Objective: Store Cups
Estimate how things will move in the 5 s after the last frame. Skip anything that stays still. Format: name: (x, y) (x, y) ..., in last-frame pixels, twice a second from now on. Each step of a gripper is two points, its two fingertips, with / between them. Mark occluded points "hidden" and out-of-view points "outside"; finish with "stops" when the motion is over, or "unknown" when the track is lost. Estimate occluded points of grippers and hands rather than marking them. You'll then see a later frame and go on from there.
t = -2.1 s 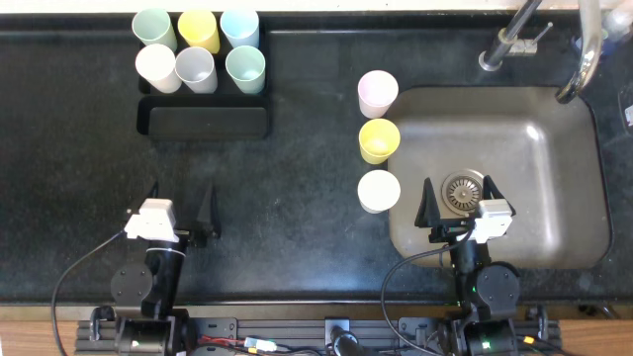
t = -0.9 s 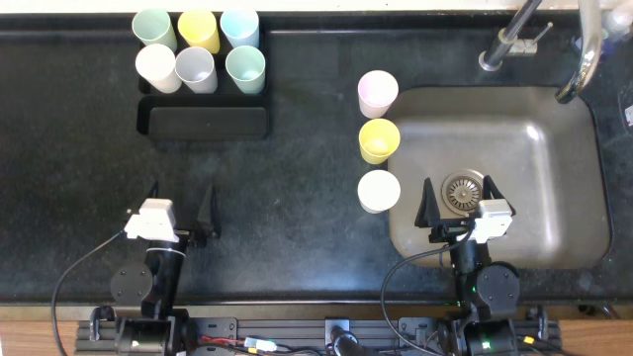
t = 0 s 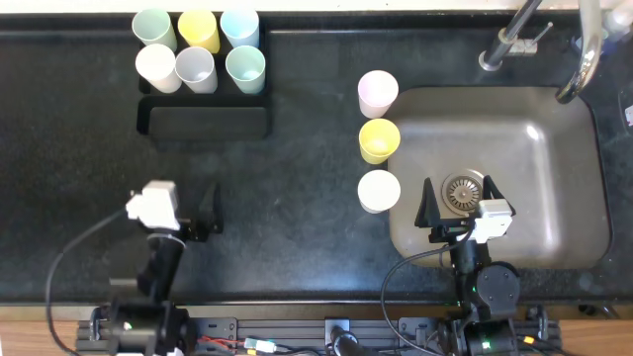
pink cup: (378, 94) (378, 94) (378, 94) (378, 94) (378, 94) (376, 94) (351, 92) (240, 94) (153, 96) (158, 102) (162, 105)
left gripper: (160, 179)/(216, 181) (214, 111)/(261, 122) (318, 61)/(338, 93) (342, 75)/(365, 93) (351, 82)/(370, 94) (356, 87)/(364, 92) (335, 88)/(340, 90) (224, 91)/(229, 93) (136, 95)/(142, 96) (142, 101)/(148, 102) (147, 103)/(152, 105)

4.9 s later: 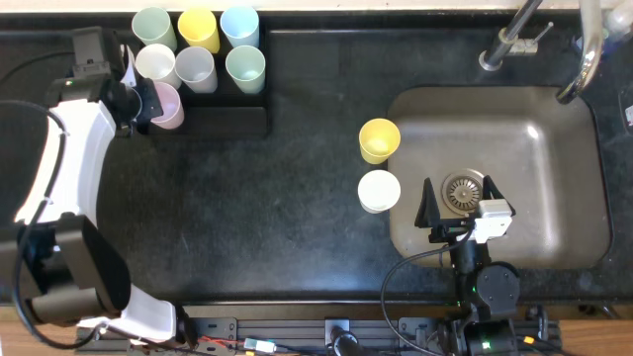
yellow cup: (379, 140) (379, 140) (379, 140) (379, 140) (379, 140) (379, 140) (379, 141) (378, 142) (345, 107) (227, 92) (202, 103)
left gripper: (146, 103)/(152, 105) (147, 103)/(153, 105) (144, 105)/(157, 107) (181, 109)/(199, 118) (244, 114)/(264, 133) (308, 120)/(329, 147) (347, 125)/(369, 145) (361, 133)/(366, 138) (328, 100)/(333, 105) (210, 87)/(216, 91) (185, 98)/(191, 101)

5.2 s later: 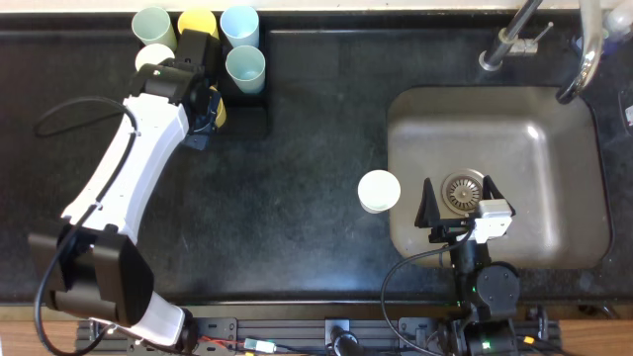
left gripper: (187, 104)/(193, 107) (183, 105)/(189, 108) (180, 107)/(186, 110) (178, 105)/(191, 111) (169, 102)/(194, 113) (149, 94)/(187, 99) (117, 75)/(181, 64) (137, 131)/(197, 130) (153, 171)/(209, 175) (160, 182)/(215, 183) (162, 181)/(218, 185)

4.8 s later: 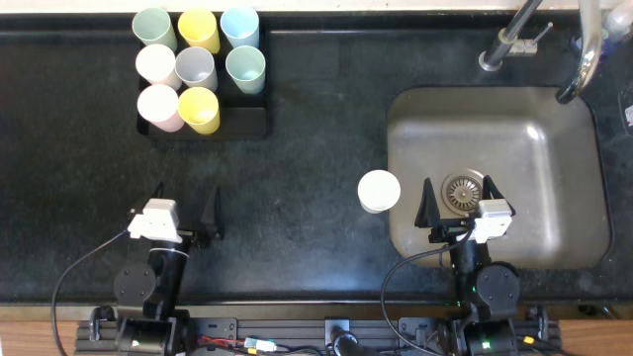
white cup: (379, 191) (379, 191) (379, 191) (379, 191) (379, 191) (379, 191) (377, 189) (354, 165) (289, 98) (257, 112) (250, 112)
right gripper: (427, 177)/(487, 175) (427, 177)/(487, 175) (427, 177)/(487, 175) (418, 175)/(477, 177) (395, 187)/(451, 188) (380, 198)/(423, 194) (389, 186)/(401, 183) (370, 162)/(376, 160) (310, 98)/(316, 96) (271, 109)/(277, 107) (262, 109)/(268, 107)

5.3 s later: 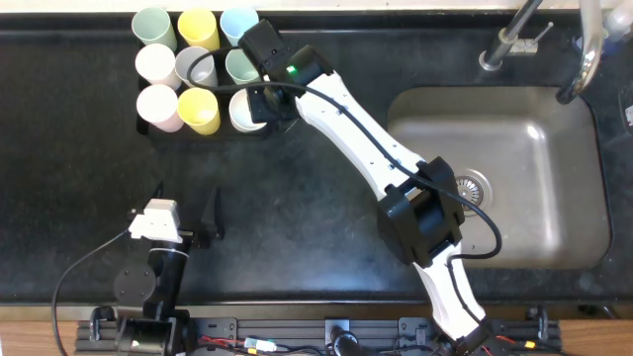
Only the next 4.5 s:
right gripper: (261, 108)/(267, 106) (260, 106)/(266, 104) (260, 109)/(271, 105) (262, 109)/(287, 101) (362, 104)/(407, 96) (411, 138)/(471, 139) (436, 162)/(501, 158) (432, 173)/(494, 169) (425, 179)/(485, 175) (425, 179)/(485, 175)

